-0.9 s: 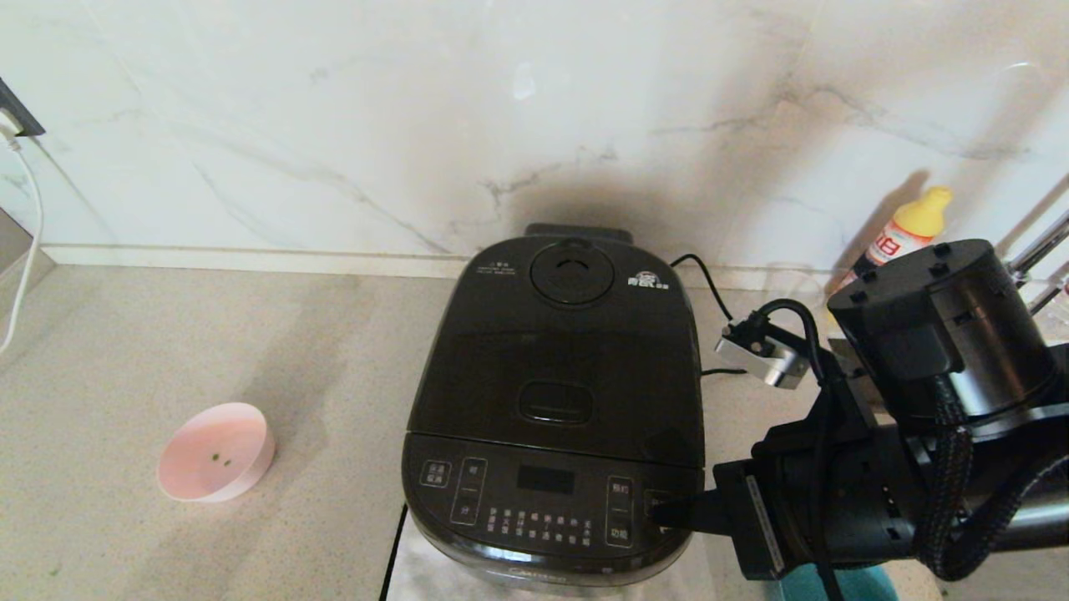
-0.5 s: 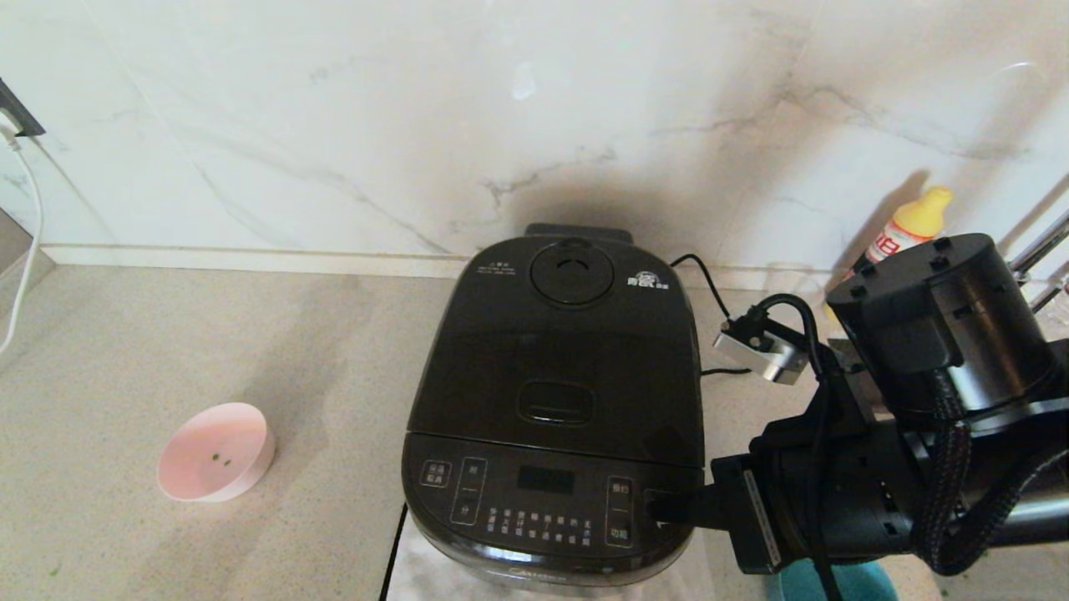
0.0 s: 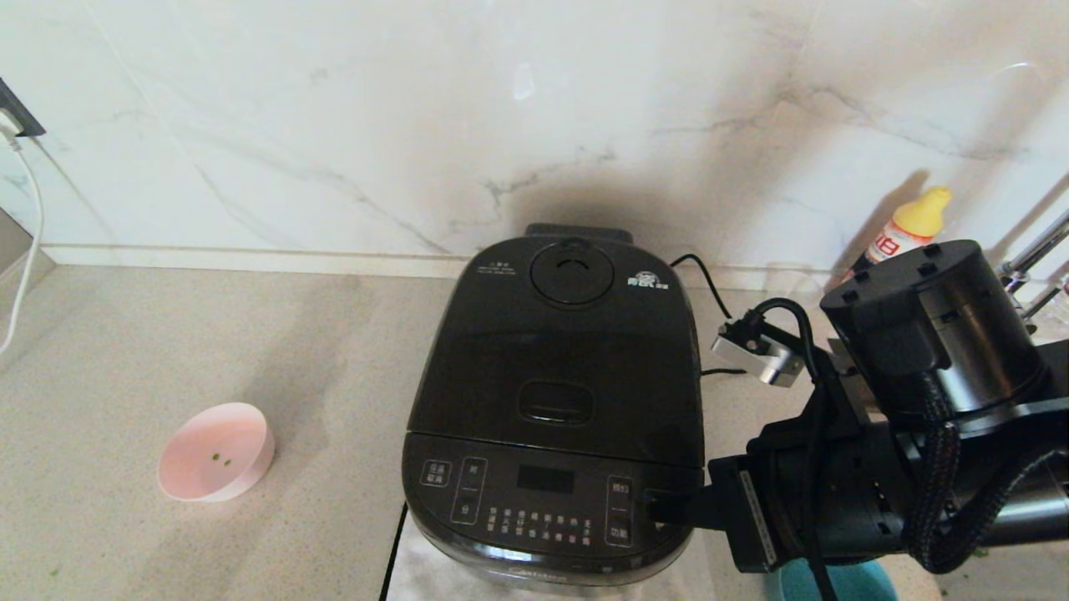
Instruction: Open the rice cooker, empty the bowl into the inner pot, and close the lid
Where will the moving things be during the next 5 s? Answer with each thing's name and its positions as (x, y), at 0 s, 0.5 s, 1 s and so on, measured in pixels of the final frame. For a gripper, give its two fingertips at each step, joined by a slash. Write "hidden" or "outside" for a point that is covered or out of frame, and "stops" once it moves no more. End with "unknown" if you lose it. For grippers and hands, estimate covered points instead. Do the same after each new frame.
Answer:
robot gripper: (648, 511)/(648, 504) (645, 508)/(645, 501) (702, 441)/(702, 434) (764, 369)/(764, 362) (854, 308)/(855, 301) outside outside outside outside outside outside

